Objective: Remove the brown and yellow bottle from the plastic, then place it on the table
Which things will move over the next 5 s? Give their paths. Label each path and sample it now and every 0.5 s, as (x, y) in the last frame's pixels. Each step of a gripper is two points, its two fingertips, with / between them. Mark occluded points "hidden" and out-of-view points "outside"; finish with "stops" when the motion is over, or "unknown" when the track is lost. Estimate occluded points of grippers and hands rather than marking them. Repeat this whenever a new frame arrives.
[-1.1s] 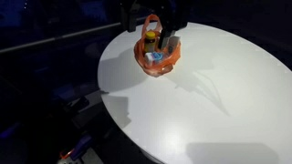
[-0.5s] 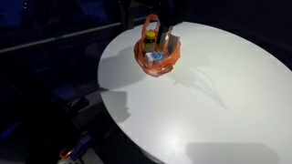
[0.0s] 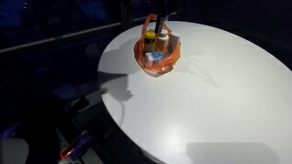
brown and yellow bottle: (150, 44) (150, 44) (150, 44) (150, 44) (151, 43) (162, 39) (177, 34) (189, 43) (189, 58) (187, 67) (187, 72)
black robot gripper: (129, 20)/(157, 33) (143, 23)/(167, 30) (146, 22)/(167, 26) (144, 31)/(161, 34) (147, 34)/(159, 36) (158, 29)/(169, 32) (173, 22)/(185, 25) (186, 30)/(199, 34) (187, 47)/(199, 52) (185, 54)/(197, 61) (183, 57)/(197, 65)

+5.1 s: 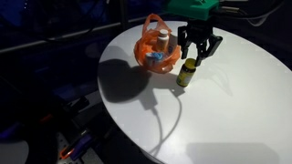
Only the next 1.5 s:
black robot gripper: (183, 58)/(197, 66) (178, 45)/(200, 55) (167, 31)/(192, 39) (157, 15)/(183, 20)

